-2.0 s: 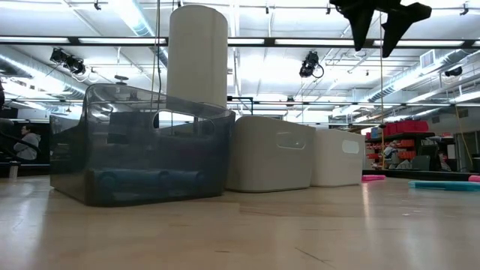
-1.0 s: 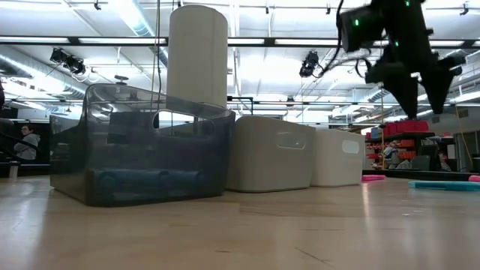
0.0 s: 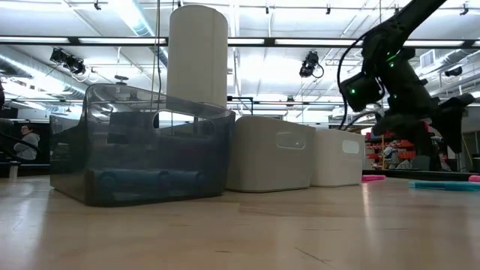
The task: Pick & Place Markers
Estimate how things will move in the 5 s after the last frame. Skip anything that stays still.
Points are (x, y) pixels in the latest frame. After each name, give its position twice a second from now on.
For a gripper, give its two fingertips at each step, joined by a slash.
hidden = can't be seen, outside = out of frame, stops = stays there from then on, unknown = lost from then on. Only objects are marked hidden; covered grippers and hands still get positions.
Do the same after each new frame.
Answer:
robot's right gripper: (440, 159)/(463, 151) (462, 168)/outside (449, 176)/(471, 168) (466, 187)/outside (462, 186)/outside (473, 184)/outside (478, 189)/outside (471, 189)/outside (448, 187)/(471, 188) (465, 187)/outside outside

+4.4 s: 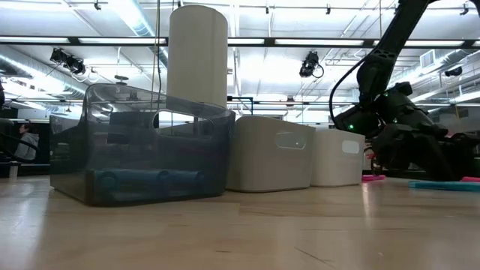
thick pink marker: (473, 180) hidden hidden (471, 154) (450, 104) (388, 62) (324, 5) hidden hidden hidden hidden
robot's right gripper: (462, 186)/outside outside outside outside (429, 102)/(432, 103) (373, 55)/(374, 58) outside outside outside outside outside

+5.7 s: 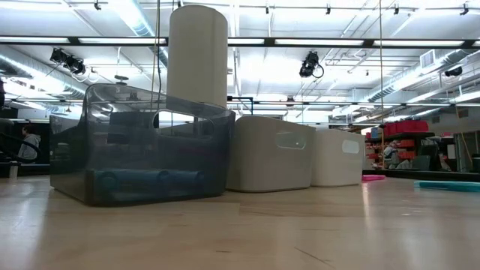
thick pink marker: hidden hidden hidden hidden (136, 2) (141, 11) (146, 46) (143, 108) (142, 144) (135, 164) (118, 181)
robot's left gripper: outside outside outside outside outside (152, 14)/(143, 11) (142, 62)/(131, 59) (134, 114)/(122, 114) (135, 165)/(122, 166) (143, 161)/(108, 163) (180, 97)/(153, 96)

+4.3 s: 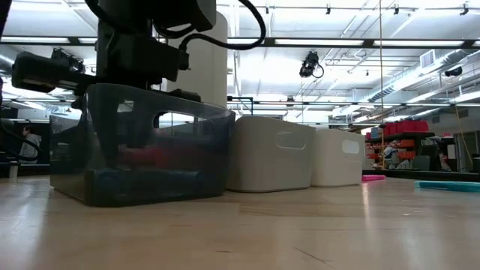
thick pink marker: (143, 156) (120, 179) stops
robot's left gripper: (131, 166)/(114, 166) (164, 129)/(128, 131) (197, 30)/(186, 16) outside outside (110, 27)/(98, 7) (124, 64)/(114, 46) (128, 63)/(118, 43) stops
robot's right gripper: outside outside outside outside outside outside outside outside outside (351, 47)/(357, 50) (355, 83)/(365, 83)

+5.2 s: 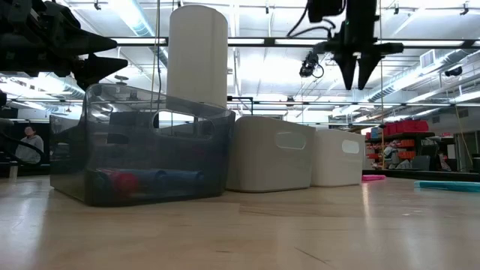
slim pink marker: (373, 178) (373, 178) (373, 178) (373, 178) (373, 178) (373, 178) (379, 171) (377, 143) (372, 103) (366, 83) (345, 76)
robot's right gripper: (349, 89)/(359, 89) (354, 110)/(365, 108) (362, 128)/(374, 126) (367, 164)/(379, 163) (368, 179)/(380, 179) (375, 181)/(377, 181) (382, 179)/(382, 179) (377, 148)/(378, 148) (364, 103)/(364, 103) (362, 87)/(363, 87) (350, 82)/(350, 82)

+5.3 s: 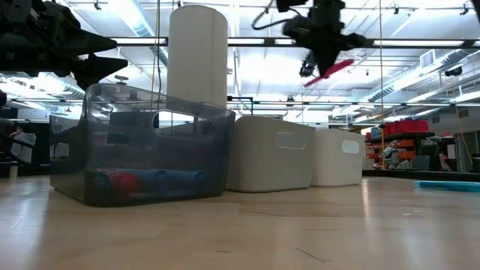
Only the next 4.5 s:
slim pink marker: (329, 73) (293, 71) (271, 66) (265, 82) (259, 97) hidden hidden hidden hidden hidden
robot's right gripper: (324, 77)/(325, 77) (288, 75)/(288, 75) (265, 71)/(266, 71) (262, 67)/(263, 67) (255, 101)/(255, 101) (253, 128)/(254, 128) (258, 163)/(258, 163) (244, 164)/(250, 164) (229, 147)/(244, 149) (223, 92)/(238, 100)

